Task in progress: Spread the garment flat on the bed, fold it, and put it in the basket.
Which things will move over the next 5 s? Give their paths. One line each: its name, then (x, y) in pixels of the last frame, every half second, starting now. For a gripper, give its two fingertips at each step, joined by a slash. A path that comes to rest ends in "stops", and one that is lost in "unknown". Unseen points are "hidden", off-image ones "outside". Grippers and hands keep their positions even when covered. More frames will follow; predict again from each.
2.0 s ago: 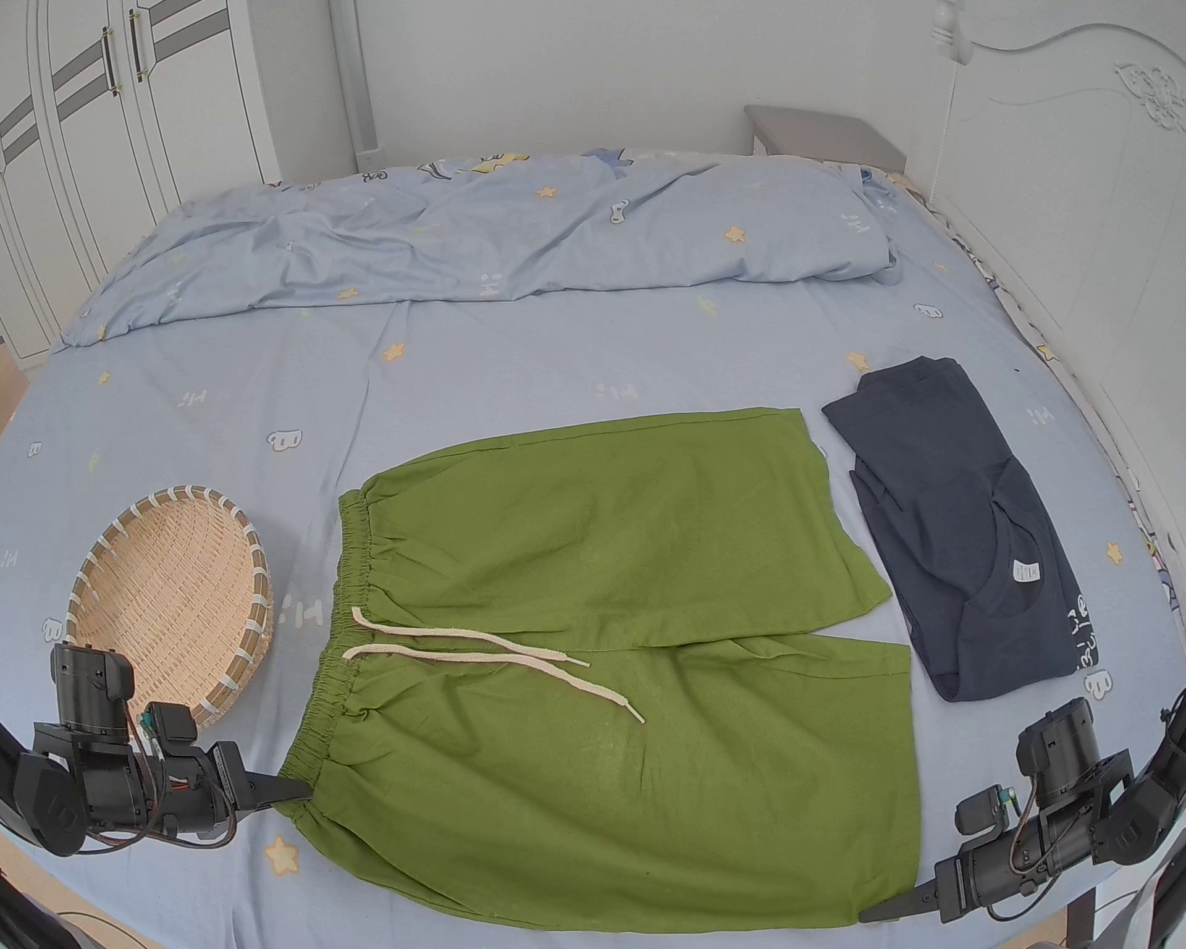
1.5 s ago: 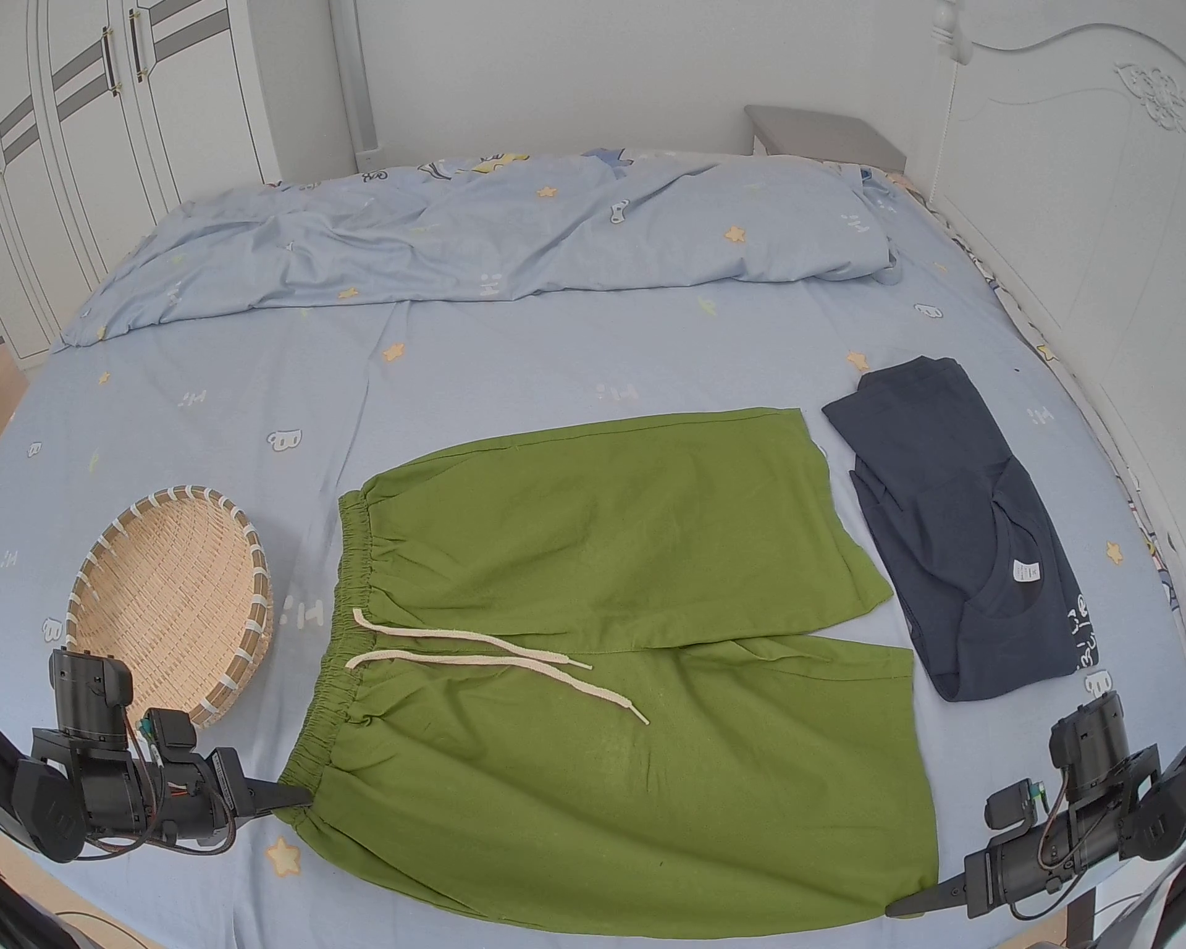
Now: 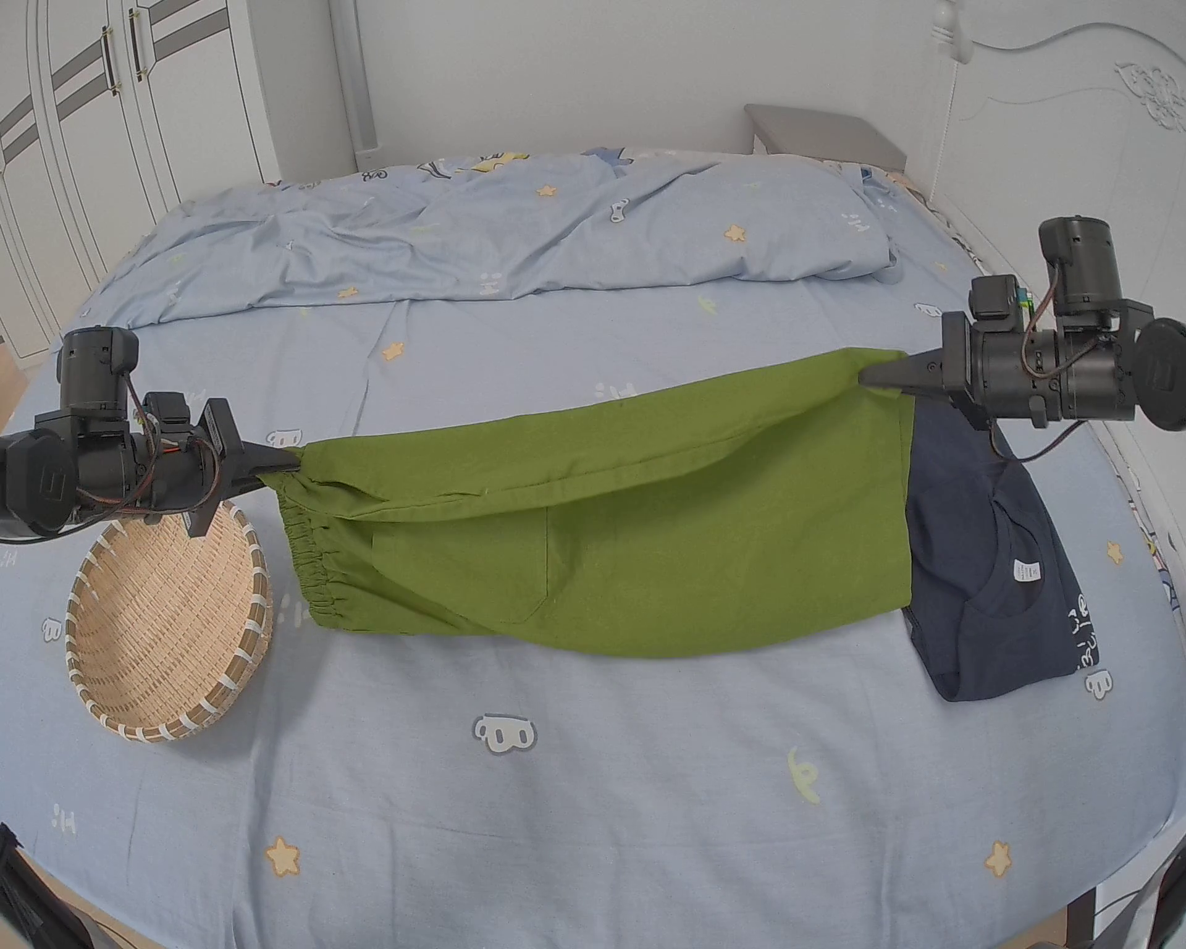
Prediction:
robot's left gripper: (284, 463)/(289, 455) (305, 445)/(310, 438) (315, 455)/(319, 448) (308, 482)/(336, 443) (317, 491)/(360, 429) (378, 462)/(421, 405) (388, 433)/(425, 371) (368, 425)/(406, 360) (340, 499)/(378, 437) (317, 547)/(363, 499) (318, 558)/(368, 519)
robot's right gripper: (857, 379)/(861, 382) (847, 370)/(851, 372) (836, 388)/(840, 390) (814, 395)/(834, 407) (800, 436)/(850, 463) (830, 456)/(876, 482) (851, 429)/(894, 459) (856, 421)/(898, 451) stops

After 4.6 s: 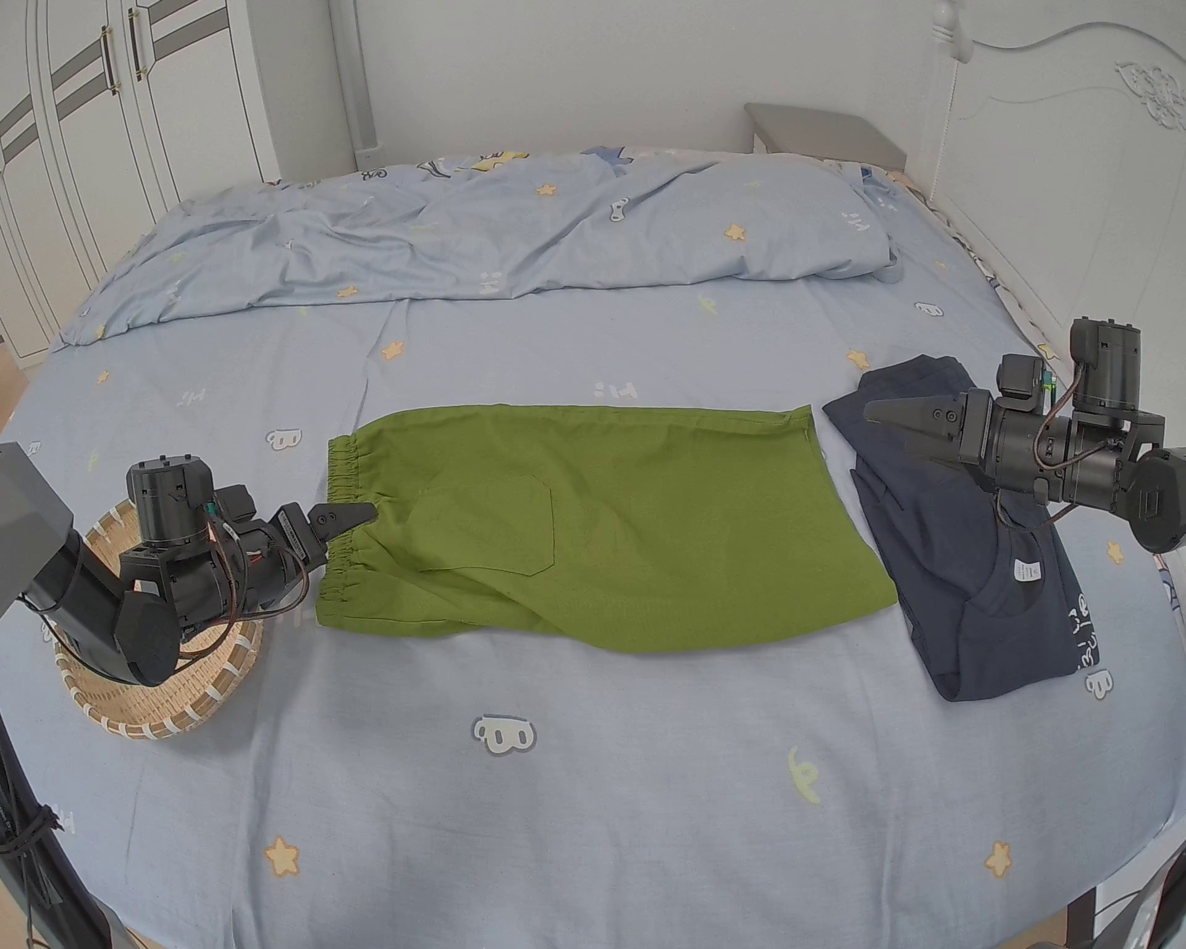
green shorts: (597, 526) (597, 526) (597, 526) (593, 525) (587, 523) (584, 523) (584, 525) (586, 537) (589, 602) (591, 666) (588, 720)
robot's left gripper: (317, 551)/(364, 507) (321, 561)/(371, 521) (354, 568)/(392, 520) (377, 556)/(382, 548) (352, 526)/(357, 517) (349, 518)/(354, 509) (351, 519)/(355, 509) (350, 520)/(355, 510) (348, 531)/(352, 521) (324, 610)/(329, 601) (305, 741)/(311, 736)
robot's right gripper: (862, 413)/(901, 444) (853, 418)/(893, 449) (853, 418)/(892, 449) (859, 419)/(899, 450) (846, 483)/(888, 513) (800, 538)/(844, 565) (772, 556)/(813, 589) (813, 555)/(817, 560) (831, 533)/(833, 537) (869, 626)/(872, 629) (879, 764)/(882, 765)

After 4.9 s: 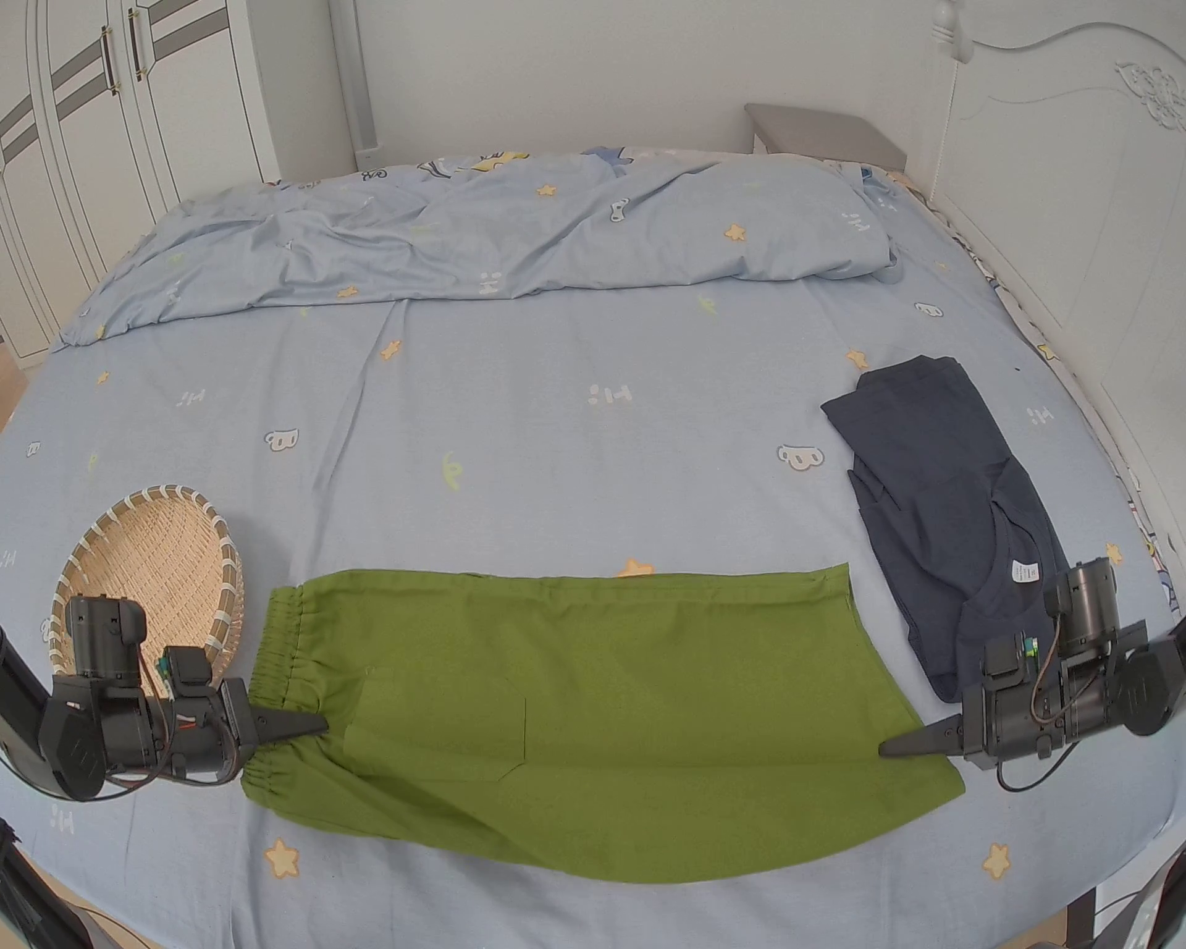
green shorts: (593, 717) (568, 732) (544, 747) (504, 754) (454, 756) (471, 745) (541, 756) (574, 771) (601, 783) stops
robot's left gripper: (310, 721)/(315, 715) (297, 763)/(304, 759) (260, 742)/(269, 739) (206, 693)/(218, 694) (173, 668)/(184, 670) (250, 627)/(265, 633) (421, 628)/(442, 639) (560, 690)/(584, 700) (624, 704)/(769, 736) (548, 664)/(671, 648) (399, 727)/(473, 718)
robot's right gripper: (879, 746)/(882, 747) (871, 789)/(885, 791) (887, 718)/(919, 727) (915, 610)/(945, 625) (917, 595)/(947, 610) (905, 606)/(940, 617) (903, 610)/(938, 620) (901, 611)/(937, 621) (900, 612)/(936, 622) (863, 649)/(900, 648) (704, 830)/(755, 783)

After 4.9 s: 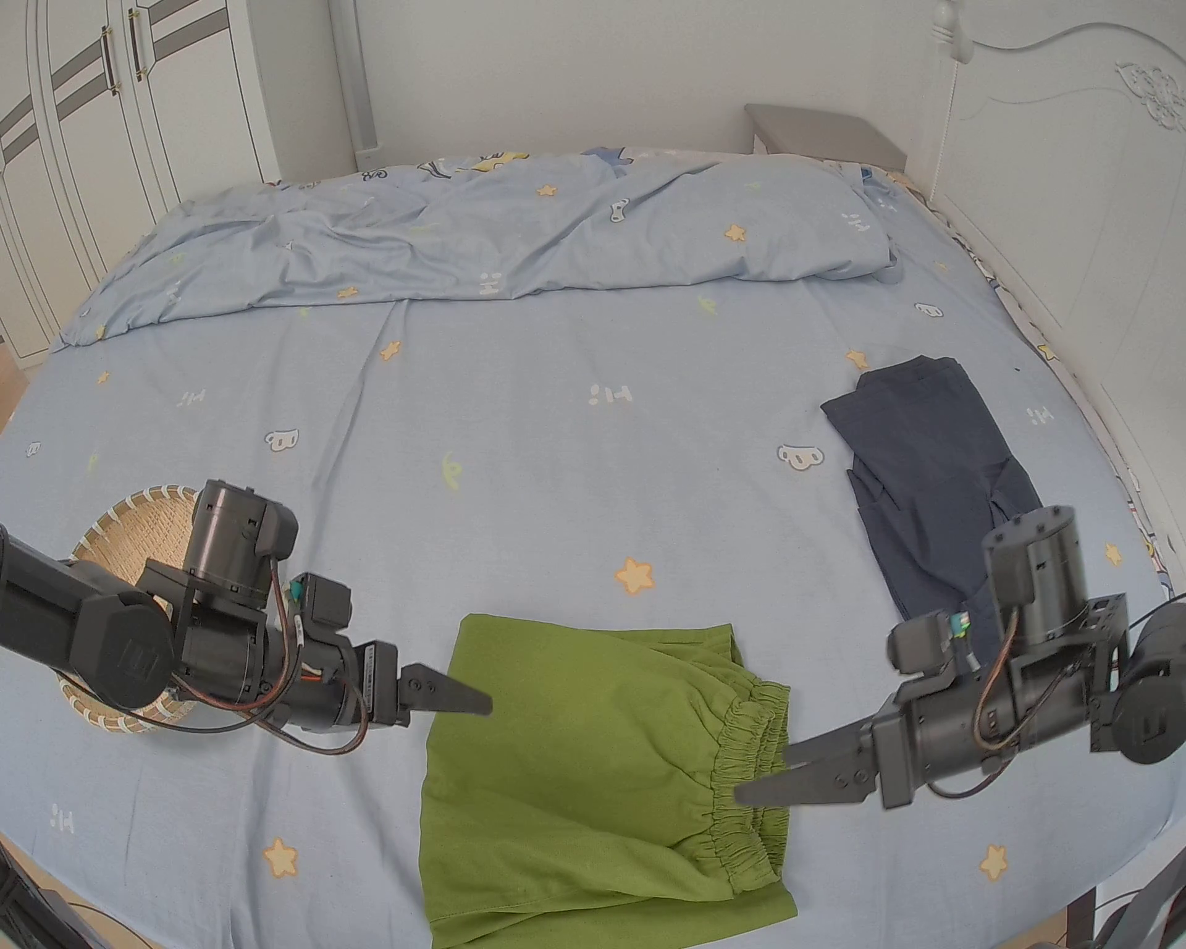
green shorts: (604, 786) (604, 786) (606, 786) (610, 786) (608, 778) (553, 719) (459, 652) (410, 632) (432, 651) (441, 664) (395, 643)
round wicker basket: (146, 608) (146, 608) (146, 608) (146, 608) (146, 608) (146, 608) (146, 608) (152, 608) (198, 619) (263, 628) (266, 629)
robot's left gripper: (406, 708)/(483, 696) (404, 762)/(477, 753) (462, 768)/(536, 757) (502, 789)/(577, 774) (537, 783)/(544, 781) (502, 689)/(509, 686) (407, 617)/(414, 614) (374, 596)/(381, 592) (402, 620)/(410, 617) (428, 633)/(436, 631) (410, 516)/(419, 514)
robot's right gripper: (734, 790)/(780, 751) (665, 886)/(726, 837) (675, 893)/(739, 851) (698, 882)/(760, 843) (723, 830)/(784, 799) (870, 572)/(919, 591) (902, 541)/(943, 567) stops

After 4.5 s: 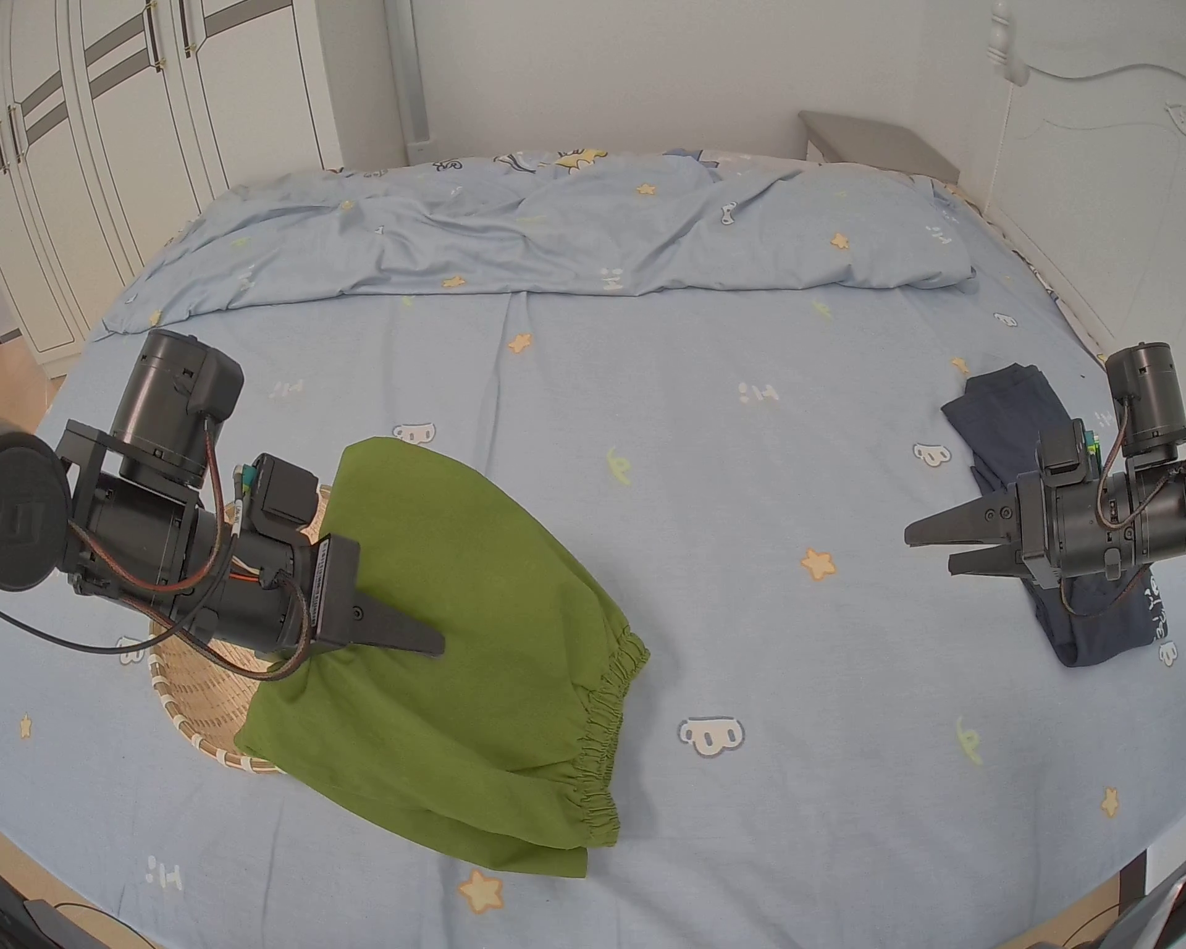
green shorts: (441, 664) (395, 643) (348, 623) (314, 617) (306, 627) stops
robot's left gripper: (428, 633)/(436, 631) (410, 516)/(419, 514) (270, 450)/(276, 445) (229, 571)/(235, 567) (235, 617)/(241, 613) (230, 632)/(268, 607) (186, 589)/(245, 548) (108, 520)/(175, 481) outside/(47, 614) (28, 782)/(90, 806) (58, 795)/(143, 848)
robot's right gripper: (903, 537)/(944, 563) (903, 536)/(945, 562) (910, 531)/(950, 557) (900, 543)/(940, 565) (894, 556)/(933, 573) (890, 562)/(930, 578) (890, 563)/(929, 579) (925, 581)/(953, 581) (1039, 768)/(1058, 688) (1106, 869)/(1135, 770) (1119, 869)/(1159, 790)

